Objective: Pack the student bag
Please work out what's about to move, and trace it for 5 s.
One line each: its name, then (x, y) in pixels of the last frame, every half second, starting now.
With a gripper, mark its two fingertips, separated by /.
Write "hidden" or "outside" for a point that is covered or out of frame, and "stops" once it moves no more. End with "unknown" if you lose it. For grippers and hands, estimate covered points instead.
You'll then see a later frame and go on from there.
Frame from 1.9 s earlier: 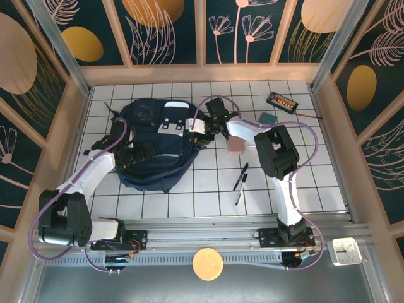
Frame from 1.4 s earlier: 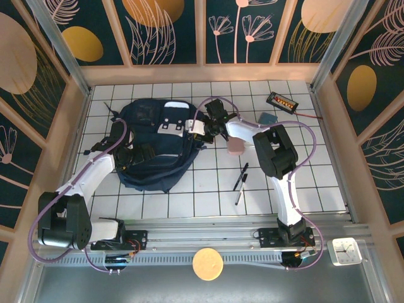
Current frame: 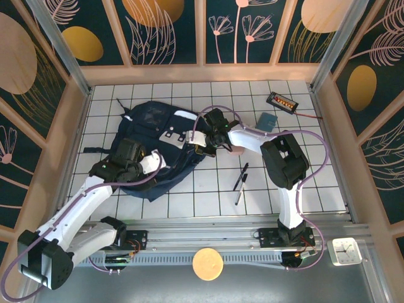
navy blue backpack: (156, 148) (155, 146) (155, 145) (155, 145) (158, 145) (161, 146) (162, 147) (164, 149) (166, 148) (169, 146) (170, 147)
robot's left gripper: (143, 157)/(153, 179) (148, 166)/(150, 177) (149, 170)/(149, 171) (149, 171)/(149, 171) (153, 168)/(153, 169) (154, 154)/(164, 169) (152, 136)/(165, 154) (161, 143)/(168, 159) (142, 147)/(151, 166) (146, 153)/(150, 165) (154, 157)/(154, 157)
robot's right gripper: (196, 151)/(196, 151) (196, 151)/(196, 151) (196, 154)/(196, 150) (194, 154)/(194, 152) (190, 161)/(190, 161) (190, 170)/(190, 170) (186, 163)/(187, 163) (187, 165)/(188, 164) (194, 158)/(194, 158) (197, 157)/(198, 157) (195, 160)/(195, 160)

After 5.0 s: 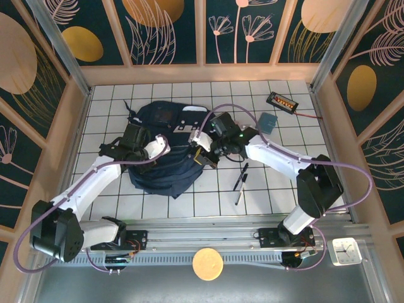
navy blue backpack: (170, 147) (172, 149) (171, 153) (171, 154) (172, 156) (173, 156) (176, 153) (180, 151) (186, 148) (188, 146) (188, 145)
robot's left gripper: (154, 157)/(154, 157) (157, 158)/(157, 159) (157, 157)/(157, 157) (158, 162)/(158, 162) (164, 151)/(171, 166) (178, 149)/(183, 161) (190, 153)/(190, 153) (200, 150)/(200, 150) (211, 134)/(211, 135) (212, 129)/(212, 129) (207, 127)/(212, 128)
robot's right gripper: (195, 160)/(195, 160) (187, 172)/(187, 172) (188, 176)/(188, 176) (188, 172)/(188, 172) (191, 174)/(191, 173) (193, 173)/(193, 173) (200, 170)/(200, 170) (192, 173)/(192, 173) (178, 176)/(179, 176) (163, 172)/(164, 172) (156, 160)/(156, 160)

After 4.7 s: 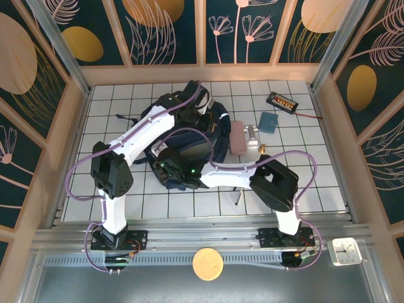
navy blue backpack: (186, 144) (189, 146) (191, 149) (192, 149) (192, 148) (187, 149) (175, 145) (163, 138) (172, 145) (175, 147) (175, 147)
robot's left gripper: (210, 129)/(211, 129) (200, 121)/(216, 124) (140, 146)/(159, 137) (154, 155)/(164, 143) (163, 146)/(163, 146) (157, 148)/(157, 148) (149, 150)/(149, 150) (145, 150)/(145, 149) (147, 153)/(147, 153) (133, 151)/(153, 146) (157, 137)/(178, 145)
robot's right gripper: (157, 164)/(157, 164) (169, 170)/(169, 170) (190, 177)/(190, 177) (190, 178)/(190, 178) (187, 179)/(187, 178) (170, 175)/(171, 175) (161, 169)/(161, 169) (148, 161)/(158, 160) (163, 157)/(172, 156) (220, 132)/(234, 135) (210, 145)/(221, 151)

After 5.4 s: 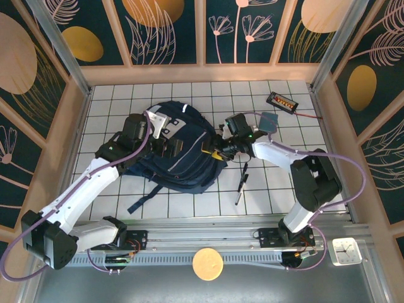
navy blue backpack: (175, 147) (172, 145) (167, 144) (167, 145) (169, 147) (171, 148) stops
robot's left gripper: (158, 134)/(178, 142) (157, 137)/(178, 146) (168, 145)/(187, 156) (181, 151)/(181, 151) (178, 148)/(178, 148) (166, 137)/(184, 152) (167, 136)/(187, 149) (179, 139)/(180, 139) (175, 137)/(176, 137) stops
robot's right gripper: (203, 150)/(212, 155) (203, 145)/(203, 145) (198, 141)/(198, 141) (194, 138)/(194, 139) (193, 123)/(208, 134) (190, 125)/(190, 125) (184, 119)/(185, 120) (186, 117)/(189, 120) (230, 116)/(249, 124) (231, 133)/(249, 134) (229, 138)/(242, 137)

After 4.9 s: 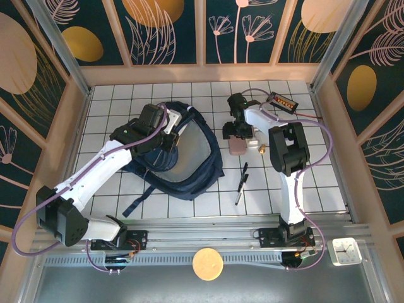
navy blue backpack: (172, 151) (172, 151) (175, 152) (177, 153) stops
pink rectangular case: (237, 138) (235, 136) (205, 148) hidden hidden hidden hidden hidden hidden hidden hidden
small teal wallet: (268, 122) hidden (268, 122) hidden hidden hidden (268, 122) (269, 123) (267, 121) (262, 116) (247, 118)
robot's left gripper: (174, 137)/(175, 138) (175, 137)/(175, 138) (179, 136)/(180, 137) (179, 135)/(180, 135) (180, 136)/(180, 136) (180, 136)/(181, 136) (181, 136)/(182, 136) (182, 137)/(183, 137) stops
robot's right gripper: (228, 138)/(243, 138) (227, 135)/(240, 135) (200, 133)/(211, 140) (177, 137)/(191, 149) (194, 124)/(210, 136) (250, 125)/(268, 135) (259, 117)/(278, 125) (262, 116)/(280, 123) (263, 118)/(276, 123) (264, 116)/(276, 122) (236, 106)/(248, 114)

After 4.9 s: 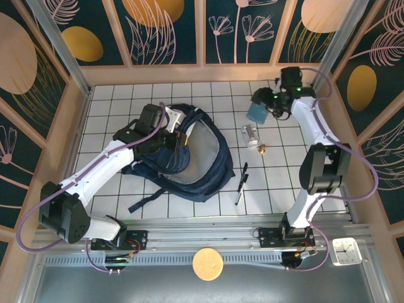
small teal wallet: (258, 112) (203, 139) hidden hidden hidden hidden hidden hidden hidden hidden hidden
robot's left gripper: (184, 138)/(184, 138) (184, 137)/(185, 137) (184, 135)/(185, 136) (168, 137)/(187, 140) (143, 181)/(155, 166) (146, 175)/(153, 158) (146, 168)/(153, 152) (144, 164)/(150, 151) (143, 156)/(150, 143) stops
robot's right gripper: (254, 101)/(266, 110) (197, 129)/(210, 138) (195, 127)/(211, 138) (212, 145)/(230, 157) (208, 155)/(225, 165) (207, 154)/(224, 163) (207, 154)/(222, 162) stops

